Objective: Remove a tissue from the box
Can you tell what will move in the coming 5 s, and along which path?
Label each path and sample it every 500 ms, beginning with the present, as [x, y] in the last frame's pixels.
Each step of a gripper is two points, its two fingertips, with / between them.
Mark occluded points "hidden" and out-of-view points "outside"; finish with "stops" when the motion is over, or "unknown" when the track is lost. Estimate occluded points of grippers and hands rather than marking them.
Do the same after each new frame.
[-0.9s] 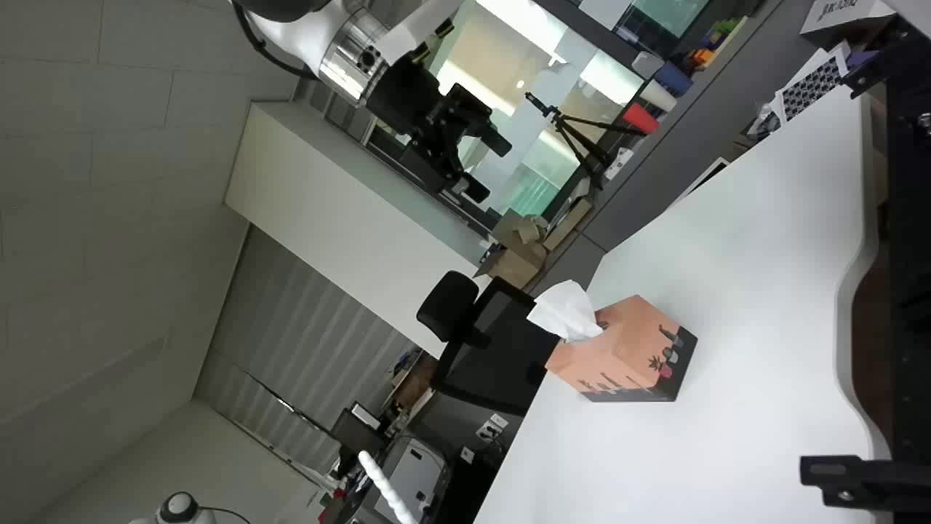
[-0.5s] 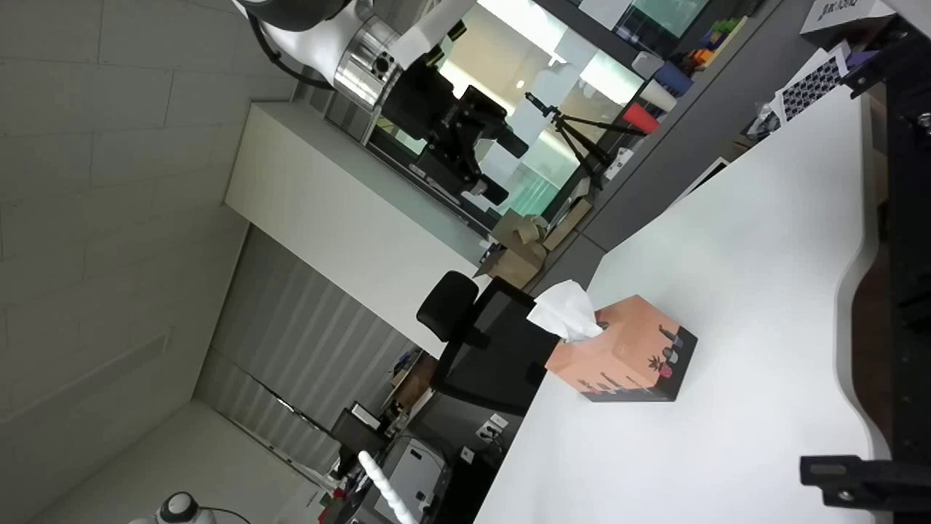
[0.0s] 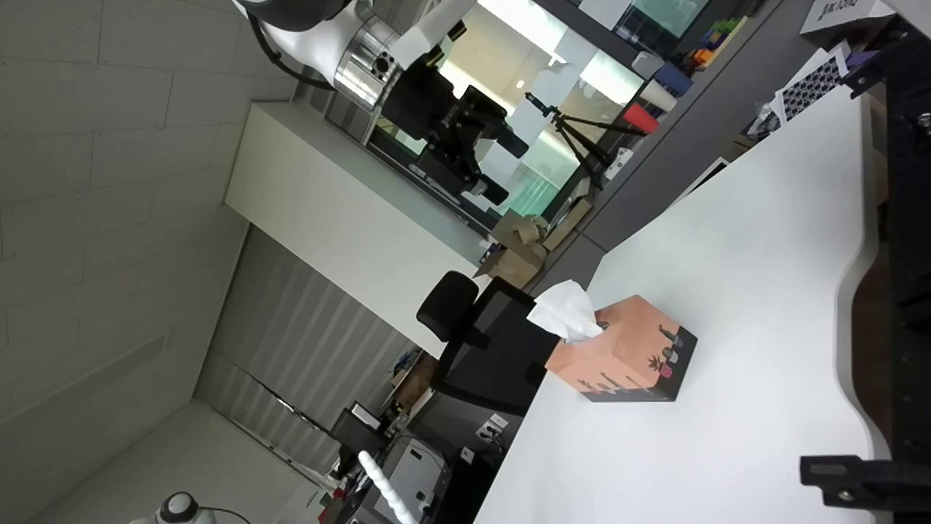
white tissue: [567, 313] [567, 313] [567, 313] [567, 313] [567, 313] [568, 313] [568, 312] [568, 312] [555, 298] [546, 263] [600, 213]
black robot gripper: [522, 153]/[503, 196] [517, 154]/[497, 198] [515, 169]/[495, 213] [519, 194]/[500, 234] [546, 229]/[527, 265] [558, 280]/[539, 309] [557, 294]/[543, 313] [554, 298]/[546, 307] [535, 276]/[530, 279] [532, 213]/[528, 217] [575, 186]/[572, 191]

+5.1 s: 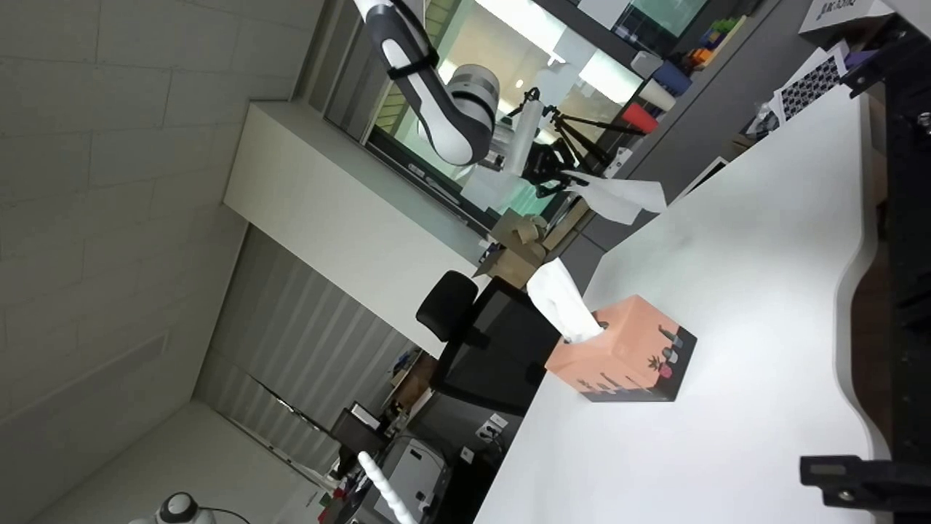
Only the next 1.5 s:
white tissue: [618, 198] [672, 238] [689, 249] [697, 252]
black robot gripper: [589, 182]/[586, 186] [639, 220]/[636, 224] [672, 227]/[669, 232] [694, 233]/[691, 237]

